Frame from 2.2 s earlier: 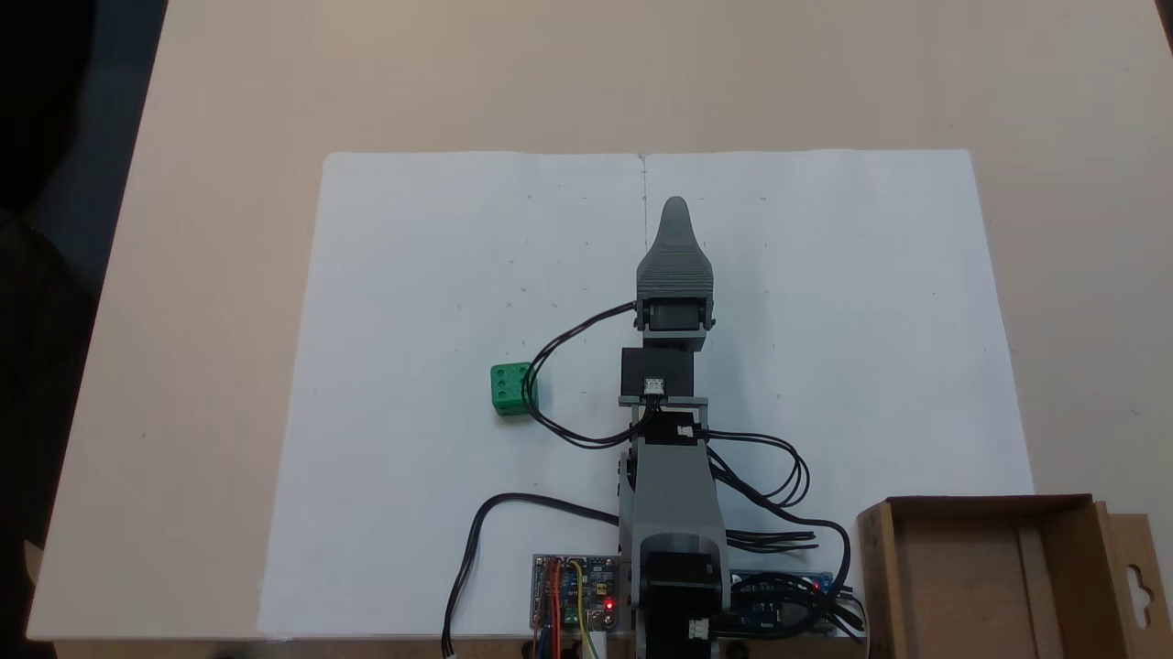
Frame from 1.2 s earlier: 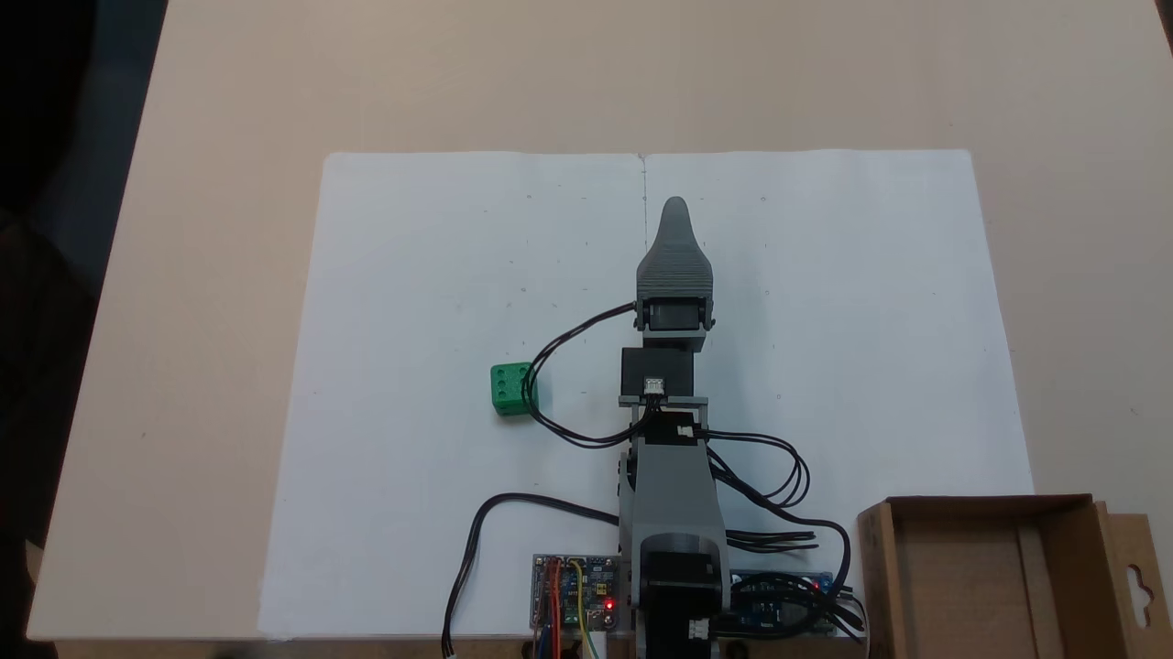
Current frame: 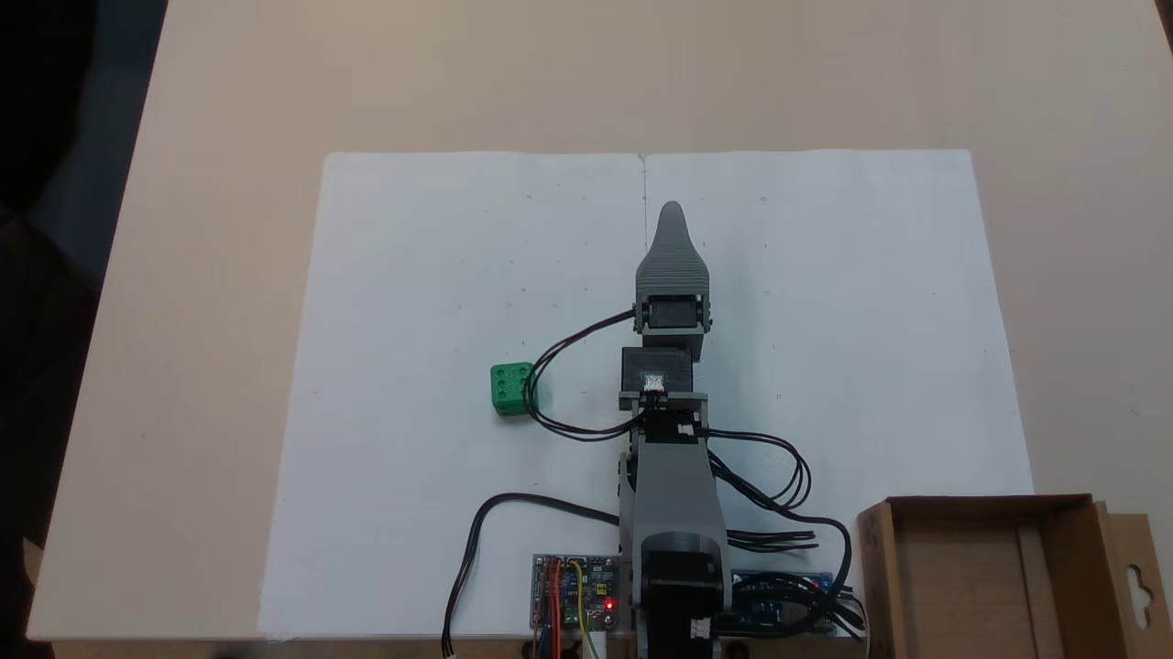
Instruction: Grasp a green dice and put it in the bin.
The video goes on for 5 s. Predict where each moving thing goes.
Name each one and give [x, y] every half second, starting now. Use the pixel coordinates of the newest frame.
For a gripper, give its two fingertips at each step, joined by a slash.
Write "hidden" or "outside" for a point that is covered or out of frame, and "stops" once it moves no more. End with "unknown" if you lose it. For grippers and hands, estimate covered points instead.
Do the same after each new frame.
gray robot gripper: [671, 205]/[671, 220] [647, 188]/[647, 204] [623, 220]/[624, 240] [599, 255]/[602, 279] [575, 281]/[580, 312] [545, 295]/[553, 337] [516, 322]/[528, 373] [520, 342]/[533, 396] [519, 357]/[531, 409] [514, 361]/[524, 410] [510, 365]/[519, 412]

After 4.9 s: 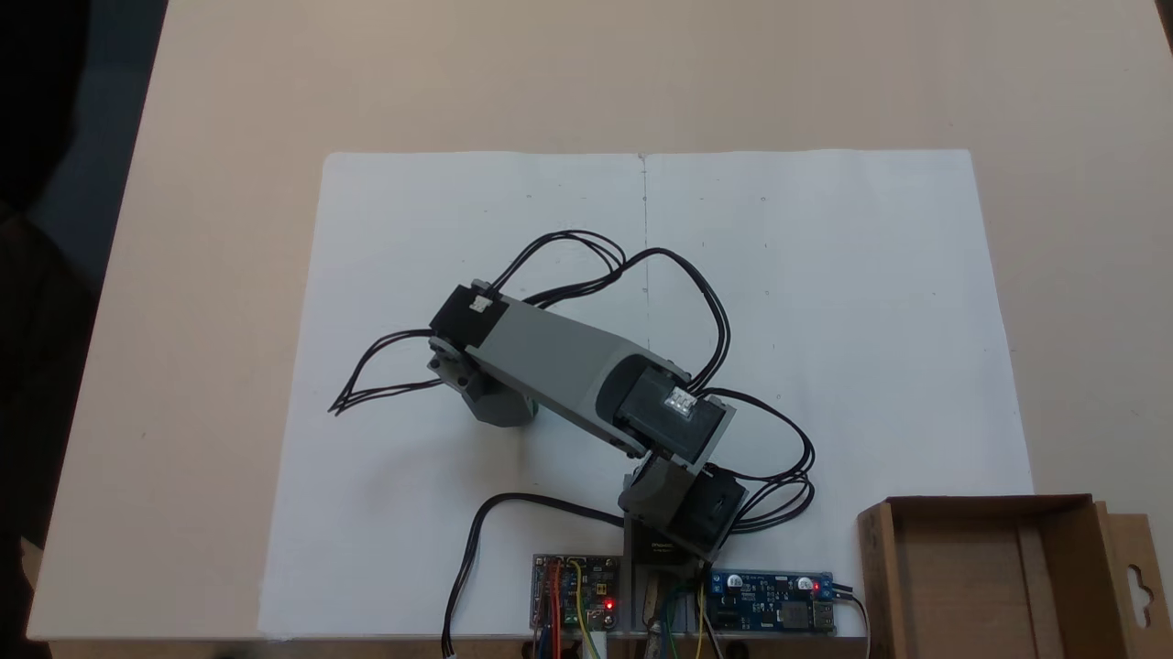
gray robot gripper: [510, 364]/[519, 412] [513, 368]/[521, 416] [516, 373]/[525, 420] [518, 378]/[528, 418] [514, 377]/[521, 412] [514, 373]/[519, 408] [521, 358]/[524, 393] [590, 307]/[588, 341] [740, 221]/[728, 254] [990, 293]/[955, 313] [1124, 462]/[1080, 463]

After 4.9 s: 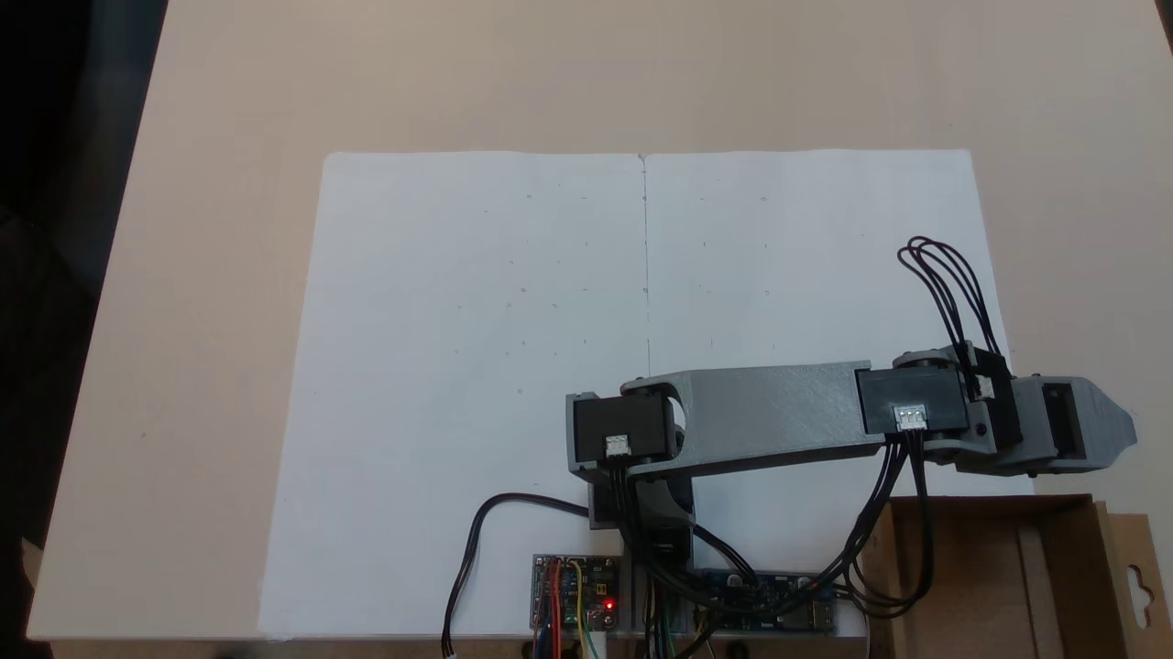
green dice: hidden hidden [1026, 611] [999, 609] [977, 608] stops
gray robot gripper: [1135, 436]/[1091, 438] [1081, 566]/[1036, 566] [1094, 586]/[1015, 578] [1072, 358]/[1019, 369] [1017, 141]/[992, 168] [750, 77]/[746, 106] [667, 167]/[667, 189] [667, 216]/[667, 232] [666, 219]/[666, 234] [668, 203]/[668, 217] [671, 201]/[671, 216]

